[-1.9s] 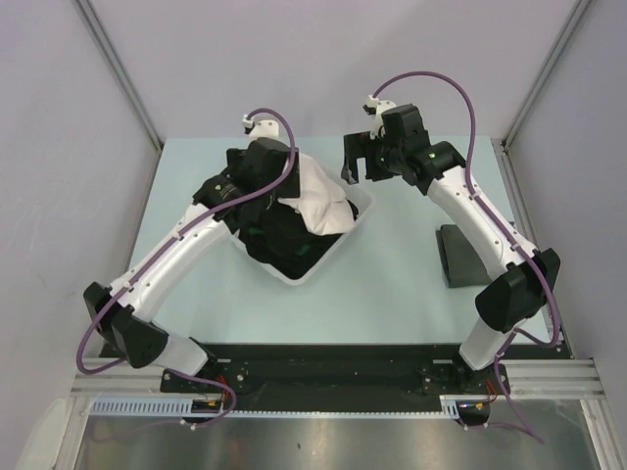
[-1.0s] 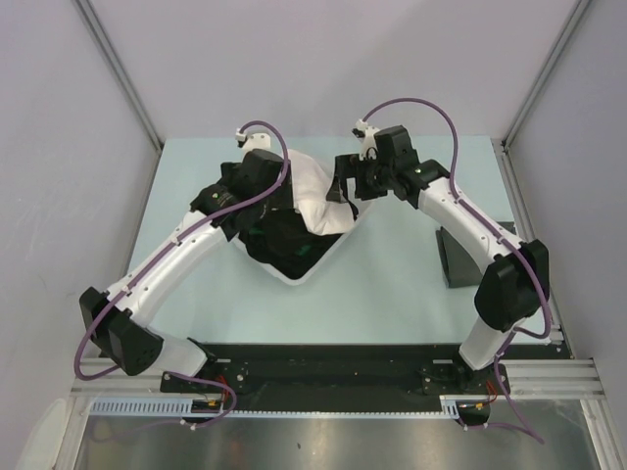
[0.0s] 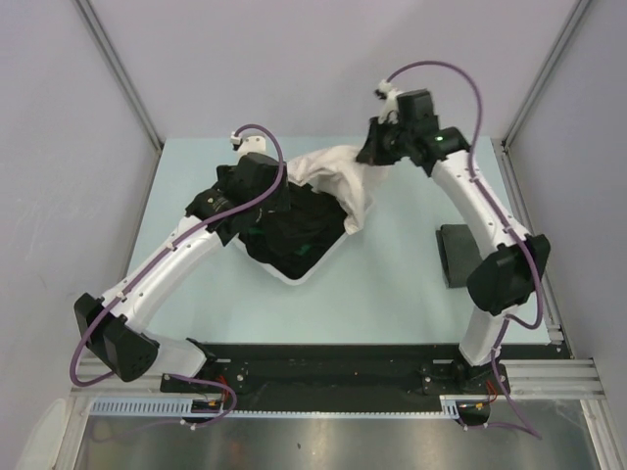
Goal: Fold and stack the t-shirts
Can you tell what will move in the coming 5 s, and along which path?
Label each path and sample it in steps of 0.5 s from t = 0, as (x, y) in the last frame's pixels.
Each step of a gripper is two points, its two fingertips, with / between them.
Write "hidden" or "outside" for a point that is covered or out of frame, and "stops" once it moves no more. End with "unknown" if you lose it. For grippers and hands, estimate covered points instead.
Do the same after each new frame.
white t-shirt with floral print: (339, 178) (433, 155) (358, 167) (422, 183) (437, 187) stops
white basket with dark clothes: (301, 221) (301, 221) (301, 221) (301, 221) (301, 221) (301, 221) (301, 221) (301, 221) (283, 209) (240, 190) (199, 178)
robot's left gripper: (241, 196)/(279, 193) (246, 196)/(283, 194) (243, 199)/(280, 197) (246, 201)/(283, 199) (265, 226)/(300, 227) (327, 248)/(351, 260) (347, 244)/(371, 259) (359, 263)/(359, 263) (338, 231)/(338, 231) (287, 210)/(287, 210) (255, 189)/(255, 189)
robot's right gripper: (359, 159)/(359, 159) (411, 120)/(411, 120) (394, 140)/(394, 140) (404, 151)/(416, 151) (404, 147)/(423, 149) (407, 146)/(426, 148) (412, 148)/(430, 151) (419, 147)/(437, 152) (420, 150)/(439, 154) (419, 151)/(438, 156) (417, 156)/(436, 161)

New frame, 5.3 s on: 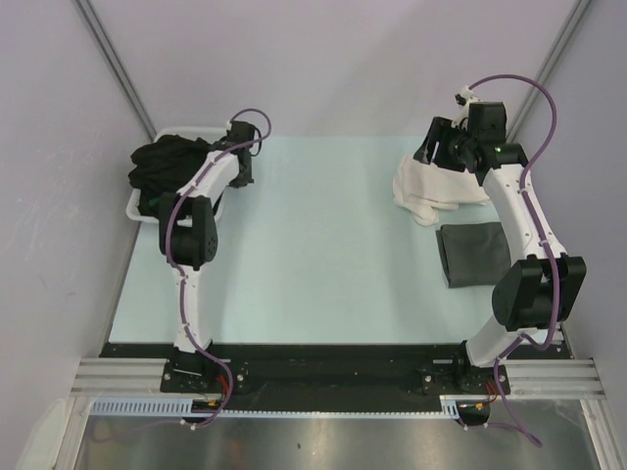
white t-shirt with floral print: (437, 187) (437, 187) (437, 187) (437, 187) (433, 187) (396, 181) (345, 178) (378, 185) (372, 182) (336, 191) (376, 186)
robot's left gripper: (236, 186)/(236, 186) (226, 187)/(233, 186) (261, 196)/(274, 196) (268, 193)/(286, 194) (265, 192)/(284, 192) (261, 197)/(281, 197) (251, 198)/(272, 197) (256, 197)/(278, 196) (254, 196)/(276, 195) (231, 208)/(254, 206) (230, 209)/(254, 206)
robot's right gripper: (416, 156)/(435, 161) (415, 169)/(435, 174) (414, 208)/(434, 213) (412, 214)/(431, 216) (424, 219)/(424, 219) (333, 138)/(333, 138) (362, 112)/(362, 112) (408, 143)/(408, 143) (364, 85)/(364, 85) (295, 124)/(295, 124) (398, 84)/(398, 84)

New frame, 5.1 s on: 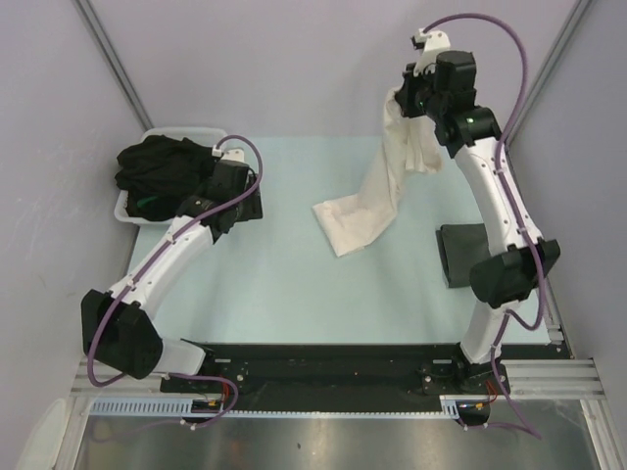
white t-shirt with floral print: (380, 185) (355, 178) (343, 186) (382, 254) (383, 259) (383, 262) (383, 262) (383, 262) (383, 262) (382, 255) (371, 182)
robot's left gripper: (232, 209)/(256, 207) (236, 212)/(259, 209) (237, 208)/(260, 206) (242, 207)/(265, 206) (248, 202)/(271, 202) (253, 204)/(276, 205) (254, 204)/(277, 205) (252, 204)/(276, 204) (251, 205)/(276, 205) (255, 209)/(279, 209) (302, 240)/(325, 245)
robot's right gripper: (398, 95)/(398, 95) (347, 100)/(347, 100) (371, 78)/(371, 78) (365, 117)/(365, 117) (364, 149)/(364, 149) (379, 160)/(387, 158) (399, 189)/(408, 187) (398, 214)/(407, 214) (390, 218)/(398, 218) (389, 218)/(389, 218) (373, 111)/(373, 111)

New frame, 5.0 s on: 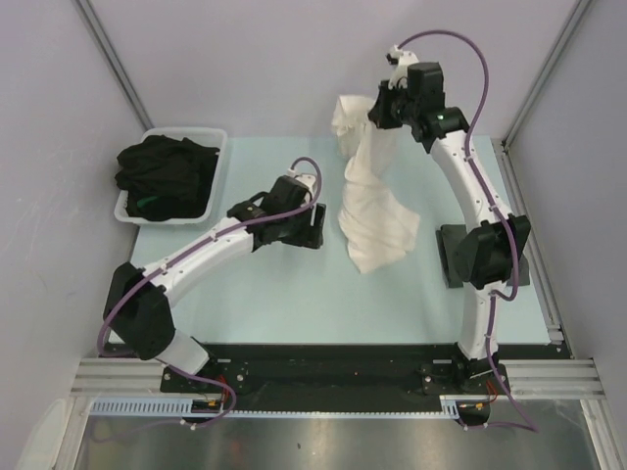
white t-shirt with floral print: (372, 191) (374, 179) (335, 193) (322, 244) (326, 258) (329, 257) (331, 257) (331, 257) (331, 257) (331, 257) (336, 247)
robot's left gripper: (297, 236)/(321, 241) (305, 237)/(329, 242) (265, 216)/(296, 218) (224, 201)/(260, 196) (233, 206)/(268, 203) (239, 209)/(273, 207) (241, 214)/(275, 213) stops
robot's right gripper: (371, 118)/(371, 118) (386, 166)/(386, 166) (323, 126)/(323, 126) (352, 147)/(352, 147) (376, 223)/(376, 223) (386, 206)/(394, 206) (355, 187)/(365, 184) (354, 208)/(365, 204) (343, 214)/(354, 208) (348, 216)/(357, 211) (354, 207)/(354, 207)

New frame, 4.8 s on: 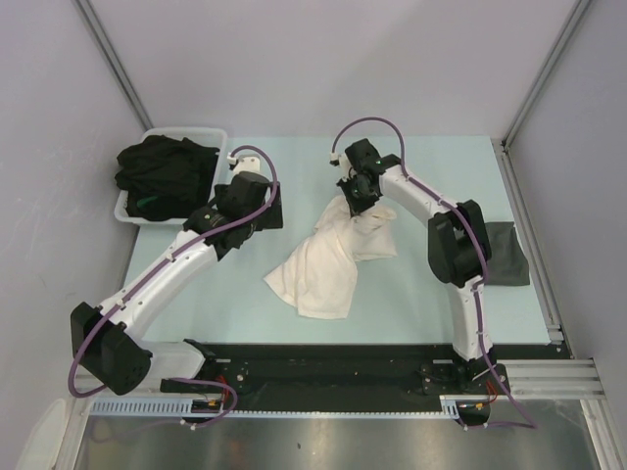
white t-shirt with floral print: (331, 257) (342, 235) (348, 225) (350, 222) (352, 220) (352, 220) (352, 220) (350, 218) (340, 222) stops
robot's left gripper: (239, 215)/(274, 213) (262, 236)/(295, 237) (318, 266)/(347, 276) (335, 268)/(362, 279) (346, 262)/(371, 275) (346, 265)/(361, 273) (349, 270)/(349, 270) (309, 267)/(309, 267) (259, 225)/(259, 225) stops
robot's right gripper: (354, 214)/(354, 214) (362, 180)/(362, 180) (369, 178)/(369, 178) (378, 186)/(379, 186) (386, 185)/(387, 185) (388, 185)/(390, 184) (393, 183)/(395, 183) (399, 157)/(401, 157) (391, 162)/(397, 162) (384, 178)/(390, 178) (384, 196)/(391, 197)

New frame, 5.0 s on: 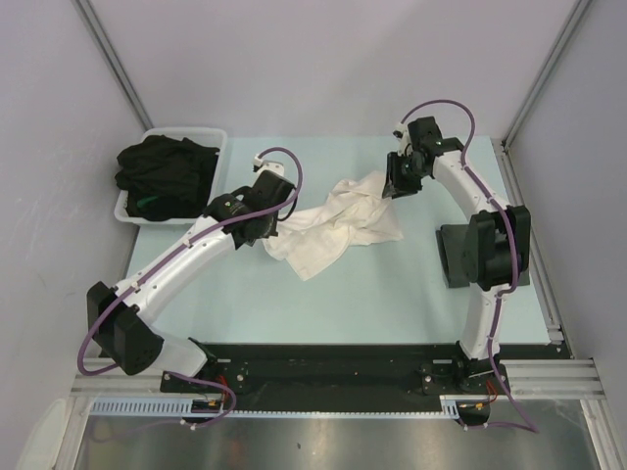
white t-shirt with floral print: (336, 223) (336, 223) (336, 223) (336, 220) (333, 203) (332, 191) (334, 185) (341, 199) (348, 213) (342, 208) (340, 207)
robot's left gripper: (260, 224)/(260, 224) (259, 227)/(259, 227) (258, 228)/(258, 228) (255, 227)/(255, 227) (205, 149)/(205, 149) (193, 132)/(193, 132) (165, 166)/(165, 166) (94, 179)/(94, 179) (175, 102)/(175, 102) (236, 128)/(236, 128) (248, 144)/(248, 144)
robot's right gripper: (384, 196)/(391, 196) (377, 194)/(384, 195) (374, 201)/(377, 202) (375, 183)/(375, 183) (444, 101)/(444, 101) (495, 75)/(495, 75) (509, 120)/(509, 120) (564, 137)/(564, 137) (525, 66)/(525, 66) (460, 113)/(460, 113) (449, 113)/(449, 113)

